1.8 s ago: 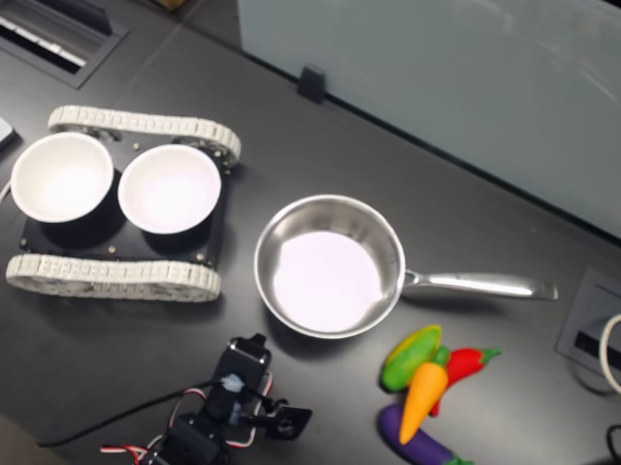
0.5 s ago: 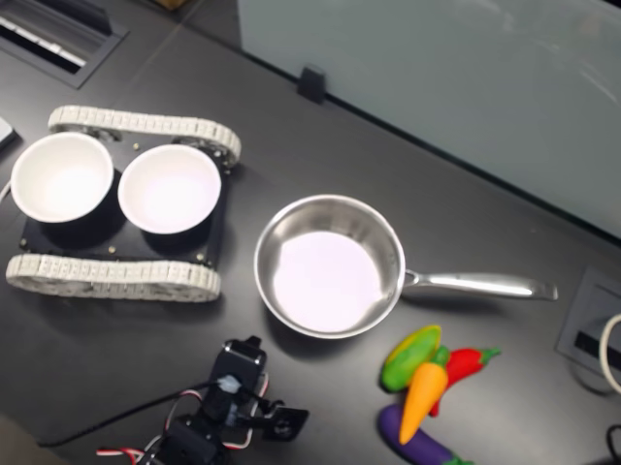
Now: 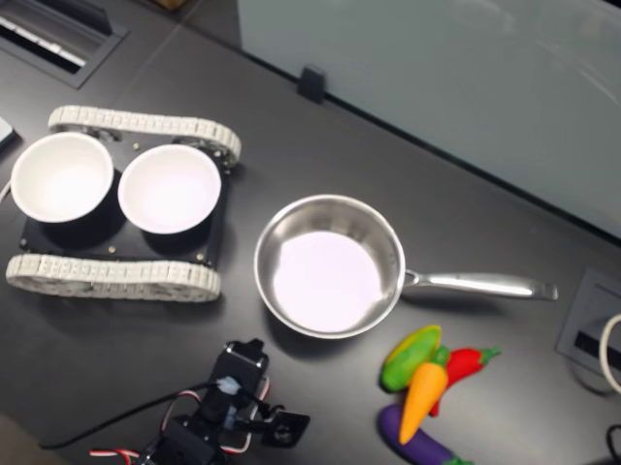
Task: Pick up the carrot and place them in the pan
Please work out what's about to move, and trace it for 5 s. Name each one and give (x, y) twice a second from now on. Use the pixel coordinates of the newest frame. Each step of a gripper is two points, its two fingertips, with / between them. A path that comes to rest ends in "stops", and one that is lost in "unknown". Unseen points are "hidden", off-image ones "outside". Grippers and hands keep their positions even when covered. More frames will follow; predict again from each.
robot's right gripper: (265, 336)/(263, 337) (267, 336)/(266, 337) (270, 333)/(268, 335) (286, 324)/(285, 325) (300, 316)/(299, 317) (336, 316)/(335, 316) (388, 316)/(382, 318) (446, 338)/(436, 340) (476, 356)/(450, 359) (506, 362)/(443, 370) (502, 364)/(429, 377)

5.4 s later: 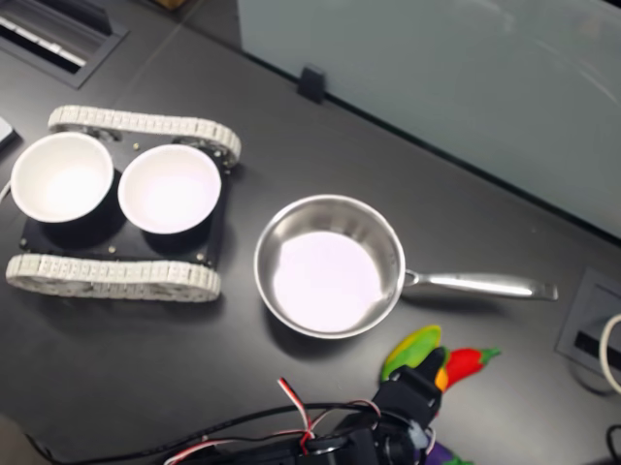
orange toy carrot: (424, 392) (424, 392) (424, 392) (424, 392) (424, 392) (424, 392) (424, 392) (424, 392) (423, 392) (432, 400) (437, 402)
green and yellow toy corn: (411, 358) (411, 358) (411, 358) (411, 358) (411, 358) (411, 358) (411, 358) (411, 358) (410, 357) (421, 362) (425, 361)
robot's right gripper: (488, 368)/(417, 383) (481, 378)/(414, 397) (474, 385)/(410, 411) (480, 374)/(416, 412) (477, 395)/(414, 434) (464, 387)/(405, 428) (458, 375)/(401, 420) (439, 377)/(386, 420) (429, 377)/(383, 417) (395, 398)/(375, 416) (390, 410)/(384, 415)

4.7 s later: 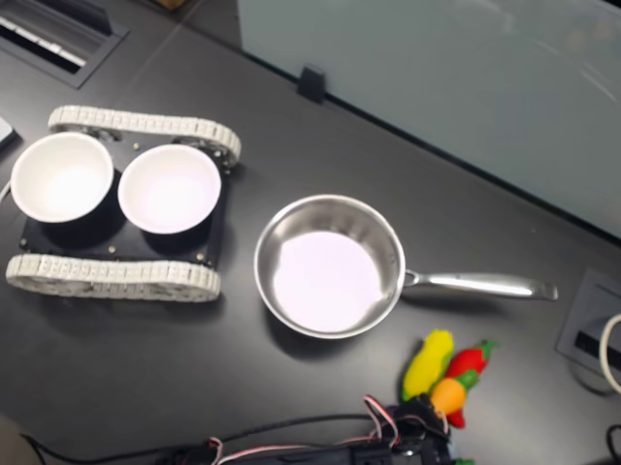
orange toy carrot: (439, 405) (436, 400) (439, 395) (461, 394) (476, 388) (480, 374) (441, 329) (386, 276) (348, 245) (338, 243) (333, 247)
green and yellow toy corn: (428, 366) (423, 358) (420, 351) stops
robot's right gripper: (390, 410)/(383, 416) (390, 408)/(384, 413) (391, 392)/(384, 397) (409, 384)/(402, 388) (439, 376)/(430, 379) (461, 345)/(452, 348) (437, 299)/(429, 302) (375, 241)/(369, 245) (340, 214)/(335, 218) (329, 216)/(324, 221) (327, 227)/(322, 232)

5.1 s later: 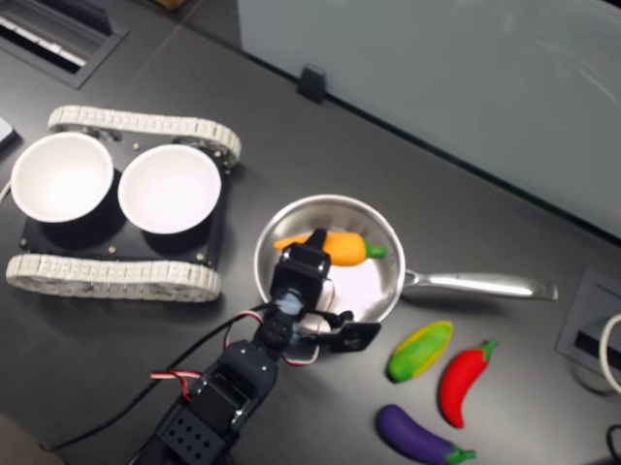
orange toy carrot: (332, 248) (330, 257) (334, 262) (327, 267) (308, 271) (291, 266) stops
robot's right gripper: (326, 227)/(321, 232) (325, 238)/(320, 243) (341, 230)/(322, 247) (353, 206)/(314, 245) (361, 199)/(307, 253) (360, 194)/(303, 250) (330, 204)/(304, 230) (285, 224)/(280, 230) (260, 238)/(259, 240) (247, 253)/(246, 254) (244, 272)/(243, 273)

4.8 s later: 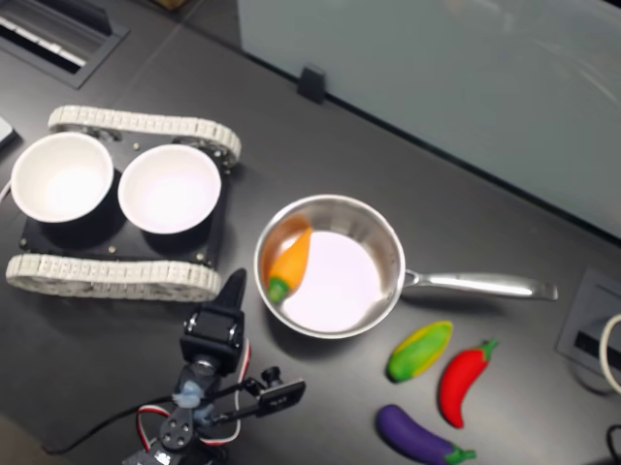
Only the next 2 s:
robot's right gripper: (242, 263)/(241, 264) (247, 284)/(246, 285) (259, 310)/(258, 312) (256, 320)/(255, 322) (258, 321)/(257, 322)

